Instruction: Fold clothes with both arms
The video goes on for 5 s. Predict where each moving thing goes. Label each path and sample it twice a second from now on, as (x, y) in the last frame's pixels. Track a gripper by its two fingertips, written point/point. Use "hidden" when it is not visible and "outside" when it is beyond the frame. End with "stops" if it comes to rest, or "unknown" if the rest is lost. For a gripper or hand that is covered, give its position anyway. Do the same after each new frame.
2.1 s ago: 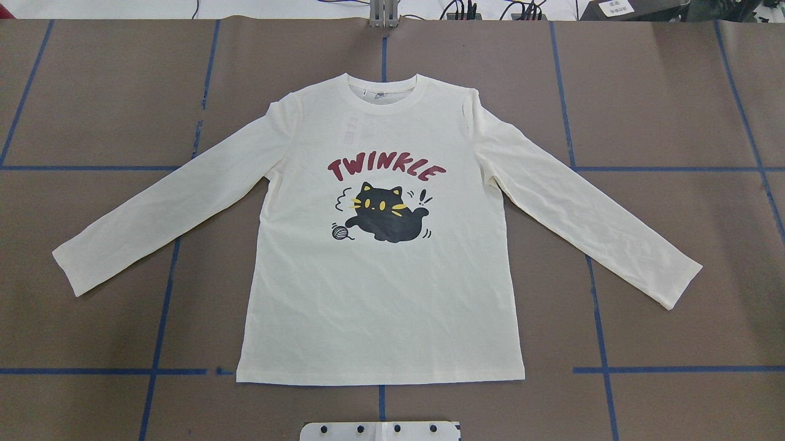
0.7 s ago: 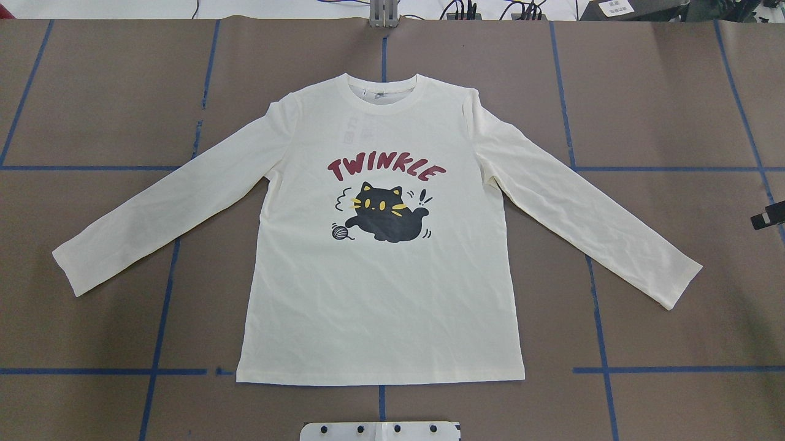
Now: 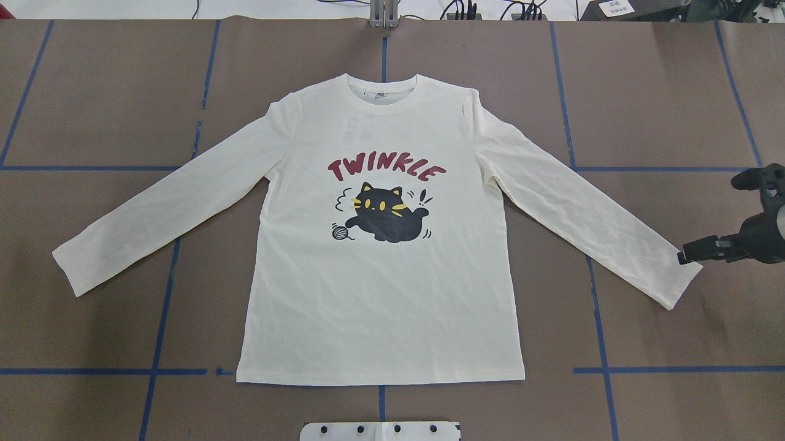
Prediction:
white long-sleeved shirt: (379, 234) (379, 234) (379, 234) (379, 234) (379, 234) (380, 234) (379, 234) (374, 233) (367, 232) (360, 232) (356, 234)
robot's right gripper: (670, 265)/(714, 263) (664, 276)/(709, 275) (666, 279)/(711, 278) (665, 279)/(707, 279) (667, 282)/(698, 282) (677, 284)/(681, 284) (669, 277)/(670, 277) (607, 229)/(608, 229) (510, 156)/(511, 156) (398, 87)/(399, 87) (303, 101)/(304, 102)

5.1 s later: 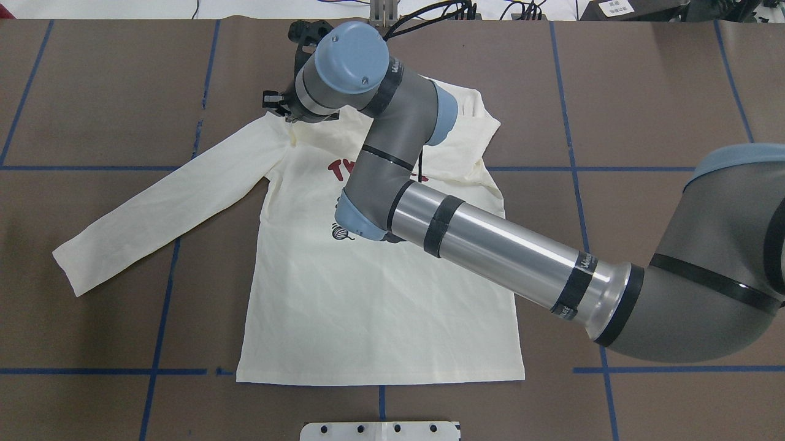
robot's left gripper: outside outside outside outside outside outside/(16, 184) (22, 230)/(65, 217) (54, 264)/(99, 247) (39, 275)/(86, 258) stops
robot's right gripper: (290, 116)/(291, 116) (269, 129)/(271, 129) (249, 118)/(263, 120) (224, 114)/(274, 123) (269, 124)/(317, 133) (378, 125)/(424, 130) (493, 145)/(539, 142) (532, 159)/(578, 153) stops

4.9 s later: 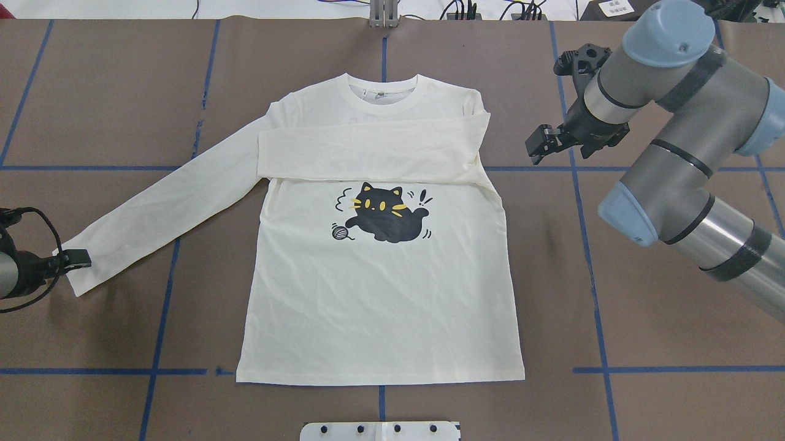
white long-sleeved shirt: (352, 235) (352, 235) (351, 236) (352, 237) (357, 237) (366, 236) (372, 236) (377, 236) stops
robot's left gripper: (42, 279)/(87, 262) (55, 275)/(83, 265) (64, 272)/(78, 267) (77, 267)/(79, 267) (130, 235)/(131, 234) (205, 165)/(207, 165) (311, 101)/(312, 101) (401, 69)/(402, 68) (428, 88)/(429, 88) (442, 123)/(454, 117) (427, 131)/(469, 111)
robot's right gripper: (534, 161)/(580, 155) (534, 161)/(580, 155) (534, 160)/(580, 155) (536, 161)/(582, 155) (559, 174)/(605, 169) (611, 186)/(659, 183) (647, 195)/(695, 194) (651, 196)/(699, 196) (650, 196)/(698, 195) (647, 192)/(695, 192) (643, 190)/(691, 189)

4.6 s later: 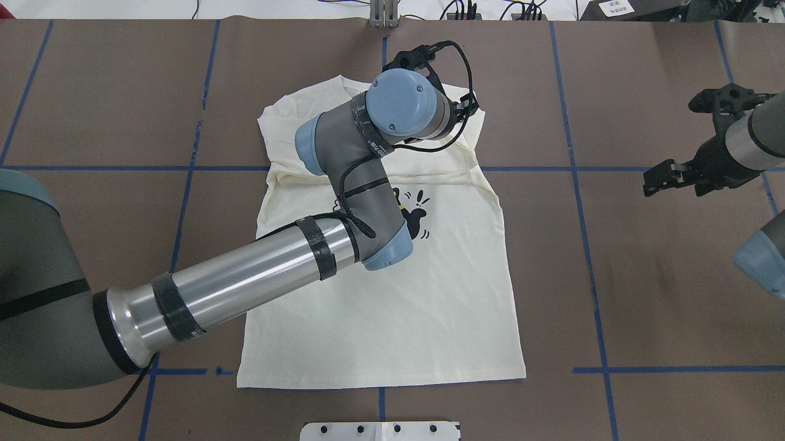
robot's left gripper: (439, 127)/(457, 118) (426, 131)/(467, 112) (364, 151)/(408, 140) (271, 181)/(319, 181) (234, 195)/(282, 196) (233, 195)/(282, 197) (235, 194)/(284, 196) (234, 195)/(283, 197) (234, 196)/(283, 198) (232, 200)/(280, 200) (216, 279)/(263, 265)
robot's right gripper: (646, 192)/(694, 191) (643, 189)/(690, 189) (618, 195)/(665, 199) (573, 224)/(620, 233) (515, 298)/(562, 307) (498, 352)/(546, 359) (497, 368)/(543, 374) (503, 371)/(531, 375) (509, 370)/(521, 372) (512, 364)/(513, 365) (508, 357)/(510, 357)

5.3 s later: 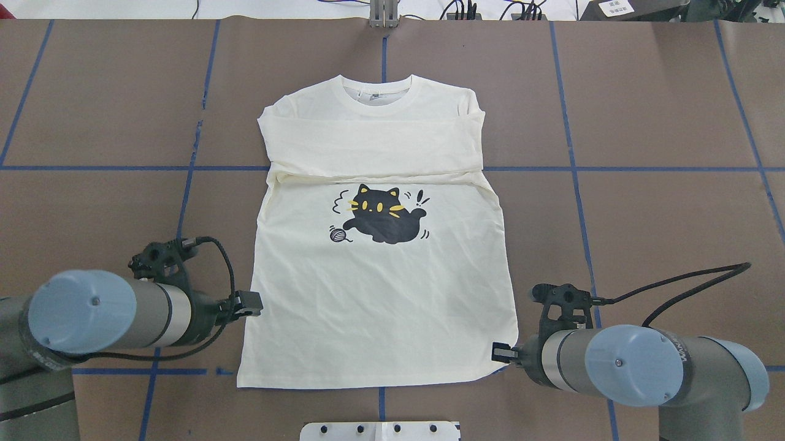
white long-sleeved shirt: (379, 239) (379, 239) (379, 239) (379, 239) (378, 239) (374, 240) (374, 240) (380, 257) (381, 257) (381, 251) (380, 244)
robot's left gripper: (212, 332)/(257, 314) (222, 384)/(268, 365) (223, 388)/(266, 370) (226, 386)/(263, 370) (237, 382)/(258, 373) (247, 377)/(251, 375) (248, 373)/(251, 371) (244, 386)/(247, 384) (239, 436)/(243, 435) (245, 416)/(249, 415) (259, 312)/(262, 311)
robot's right gripper: (507, 355)/(509, 356) (505, 352)/(507, 352) (505, 349)/(507, 349) (506, 348)/(507, 348) (507, 347)/(509, 348) (507, 347)/(509, 348) (509, 348)/(511, 348) (530, 366)/(531, 367) (550, 411)/(552, 411) (536, 367)/(538, 367) (513, 265)/(515, 265)

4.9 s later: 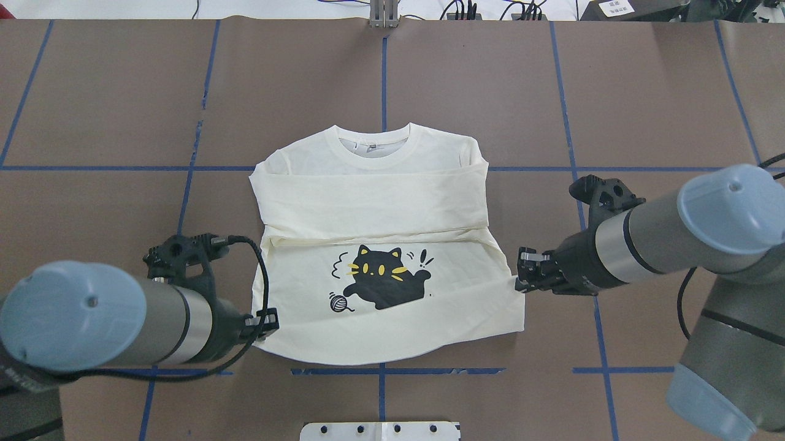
white long-sleeved shirt: (380, 247) (379, 235) (378, 223) (377, 210) stops
robot's left gripper: (256, 341)/(260, 340) (249, 248)/(252, 247) (245, 200)/(248, 198) (239, 164)/(242, 163) (244, 152)/(247, 150) (249, 150)/(252, 149) (252, 150)/(255, 149) (246, 152)/(264, 145) (231, 154)/(274, 137) (231, 150)/(275, 132) (232, 148)/(277, 130)
robot's right gripper: (518, 291)/(520, 291) (499, 206)/(500, 207) (504, 160)/(506, 161) (495, 144)/(497, 145) (485, 134)/(486, 135) (485, 130)/(486, 131) (482, 129)/(483, 130) (476, 127)/(491, 134) (460, 133)/(500, 152) (469, 204)/(511, 219) (481, 233)/(521, 245)

